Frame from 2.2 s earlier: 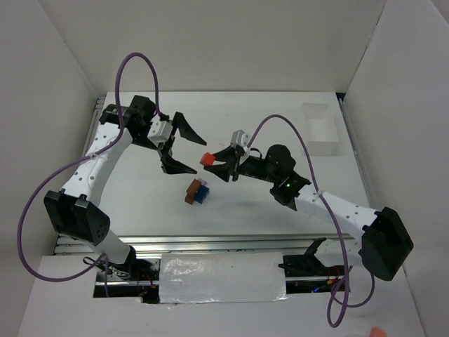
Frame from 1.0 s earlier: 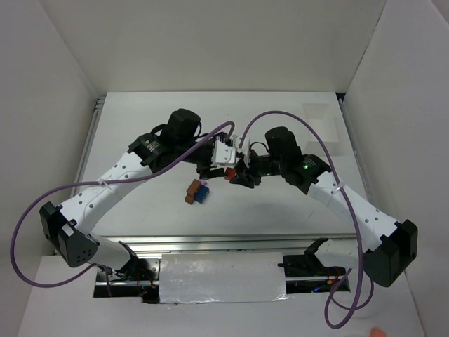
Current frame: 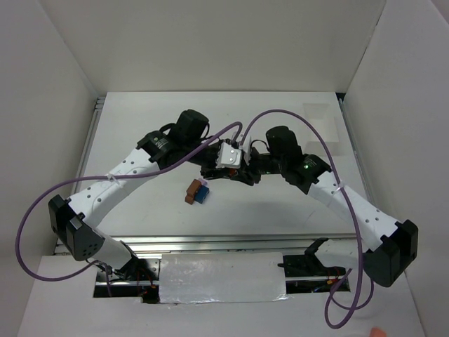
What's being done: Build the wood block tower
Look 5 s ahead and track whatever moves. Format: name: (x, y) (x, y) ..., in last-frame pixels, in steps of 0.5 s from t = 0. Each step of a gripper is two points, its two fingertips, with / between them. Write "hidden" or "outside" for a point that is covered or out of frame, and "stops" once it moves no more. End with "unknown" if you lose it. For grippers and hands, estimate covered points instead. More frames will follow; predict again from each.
red wooden block: (232, 172) hidden hidden (237, 182) (236, 180) hidden (193, 170) (186, 181) (190, 182) (193, 183) (194, 185)
robot's left gripper: (234, 163)/(231, 178) (237, 167)/(234, 180) (240, 170)/(236, 186) (241, 170)/(236, 188) (236, 173)/(234, 183) (227, 164)/(226, 174) (191, 167)/(187, 176) (188, 177)/(184, 186) (194, 177)/(189, 185) (196, 179)/(191, 187) (196, 181)/(191, 189)
robot's right gripper: (229, 178)/(232, 169) (231, 180)/(233, 170) (233, 183)/(237, 174) (233, 185)/(237, 175) (231, 185)/(235, 175) (231, 191)/(241, 166) (243, 183)/(257, 159) (239, 179)/(253, 156) (240, 175)/(255, 153) stops

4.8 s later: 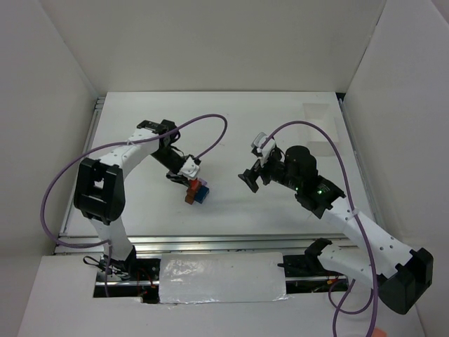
robot's left gripper: (196, 180)/(191, 187) (195, 182)/(191, 189) (195, 182)/(191, 189) (196, 181)/(191, 188) (195, 181)/(191, 188) (195, 181)/(191, 188) (196, 181)/(191, 188) (196, 181)/(192, 188) (197, 182)/(192, 189) (199, 176)/(189, 193) (198, 169)/(187, 189)

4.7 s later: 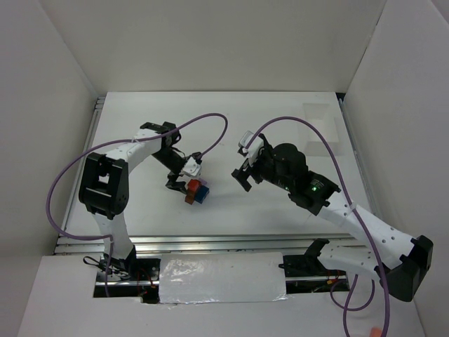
dark blue wooden block: hidden hidden (265, 164) (265, 164) (265, 164) (265, 164) (260, 164) (250, 162) (237, 166) (234, 173) hidden
robot's left gripper: (199, 175)/(188, 194) (199, 156)/(191, 177) (197, 114)/(212, 128) (179, 135)/(200, 142) (176, 135)/(198, 141) (177, 135)/(199, 142) (181, 137)/(202, 143) (199, 137)/(215, 152) (214, 142)/(211, 169) (234, 162)/(225, 183) (237, 170)/(231, 183)
robot's right gripper: (232, 173)/(248, 150) (238, 165)/(258, 146) (258, 158)/(281, 157) (257, 167)/(275, 166) (256, 167)/(272, 166) (262, 168)/(269, 168) (263, 166)/(268, 166) (248, 165)/(252, 164) (237, 173)/(236, 172) (235, 178)/(234, 178) (234, 178)/(233, 178)

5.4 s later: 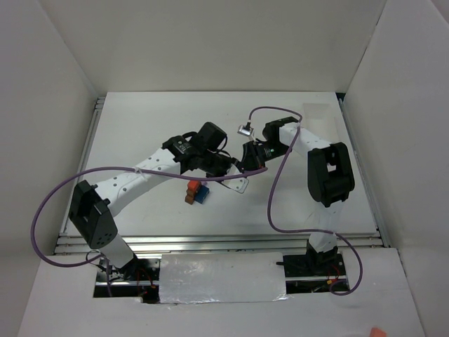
dark blue wooden block: hidden hidden hidden hidden (220, 109) (203, 107) hidden hidden hidden hidden hidden
robot's left gripper: (236, 171)/(231, 180) (237, 170)/(233, 180) (229, 154)/(230, 165) (224, 129)/(231, 138) (215, 102)/(224, 108) (195, 114)/(204, 117) (189, 169)/(198, 172) (188, 172)/(197, 175) (188, 178)/(197, 181) stops
robot's right gripper: (234, 178)/(233, 178) (238, 176)/(234, 174) (265, 161)/(262, 151) (276, 116)/(278, 98) (270, 106)/(292, 101) (288, 122)/(312, 130) (283, 144)/(307, 151) (286, 146)/(310, 154) stops

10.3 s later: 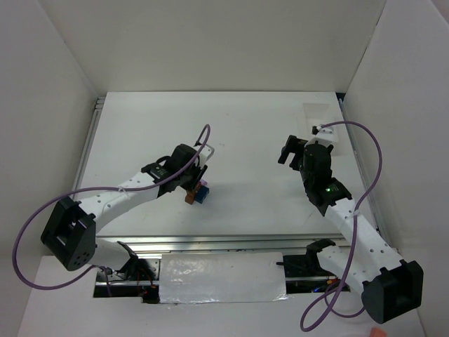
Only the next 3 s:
robot's left gripper: (190, 177)/(197, 183) (190, 178)/(198, 183) (186, 173)/(203, 185) (184, 164)/(204, 177) (157, 164)/(183, 164) (149, 173)/(174, 168) (166, 176)/(190, 179)

